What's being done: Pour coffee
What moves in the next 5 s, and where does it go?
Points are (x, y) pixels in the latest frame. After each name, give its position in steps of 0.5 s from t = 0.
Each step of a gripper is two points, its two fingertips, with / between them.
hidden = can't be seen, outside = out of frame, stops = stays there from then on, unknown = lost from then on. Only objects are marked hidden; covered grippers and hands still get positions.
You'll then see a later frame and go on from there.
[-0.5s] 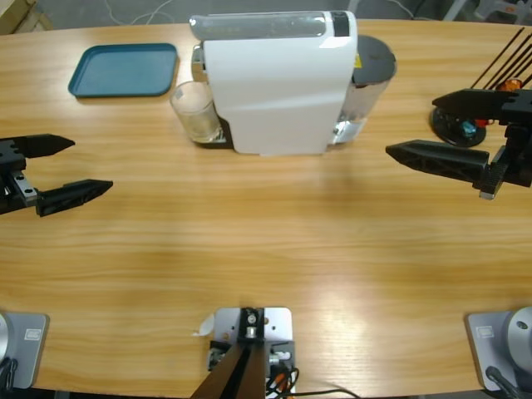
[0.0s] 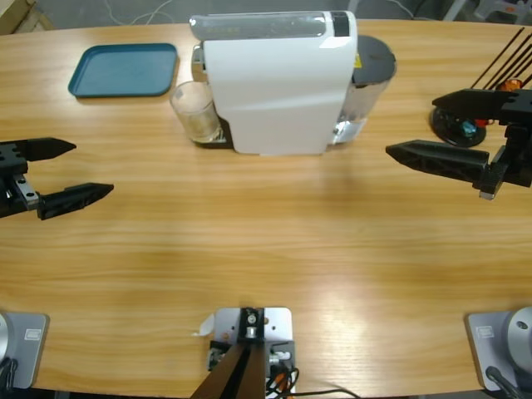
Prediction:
robot's left gripper: (50, 143)/(85, 187) (51, 143)/(85, 187) (51, 143)/(85, 186) (52, 144)/(86, 188) (54, 146)/(87, 190) (55, 146)/(88, 190) (112, 108)/(133, 157) (126, 79)/(143, 125) (146, 72)/(163, 114) (161, 68)/(178, 107) (175, 73)/(190, 112)
robot's right gripper: (407, 150)/(449, 106) (408, 149)/(451, 105) (410, 146)/(454, 103) (410, 145)/(455, 103) (410, 145)/(455, 102) (410, 145)/(455, 102) (408, 146)/(453, 104) (398, 152)/(443, 110) (389, 158)/(433, 117) (385, 159)/(429, 118) (384, 158)/(428, 118)

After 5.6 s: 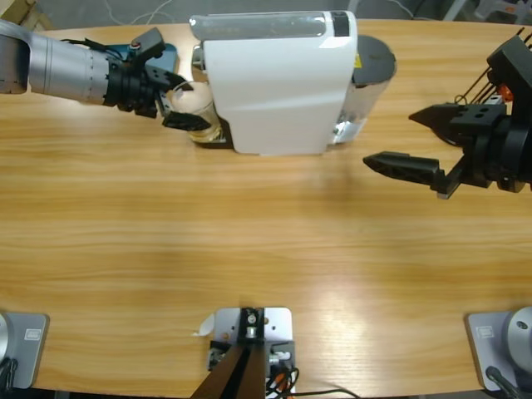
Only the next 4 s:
clear glass cup: (196, 111) (197, 113) (194, 111) (141, 69) (114, 58) (100, 52) (102, 56) stops
robot's left gripper: (181, 81)/(195, 117) (189, 98)/(190, 99) (187, 96)/(187, 96) (127, 52)/(127, 52) (77, 41)/(77, 41) (87, 40)/(89, 40) (73, 40)/(111, 40) (51, 30)/(92, 31) outside/(25, 86)
robot's right gripper: (381, 161)/(424, 120) (380, 160)/(423, 119) (379, 159)/(421, 118) (378, 161)/(421, 121) (375, 166)/(417, 126) (372, 168)/(413, 128) (370, 170)/(411, 130) (370, 170)/(411, 130) (374, 165)/(416, 125)

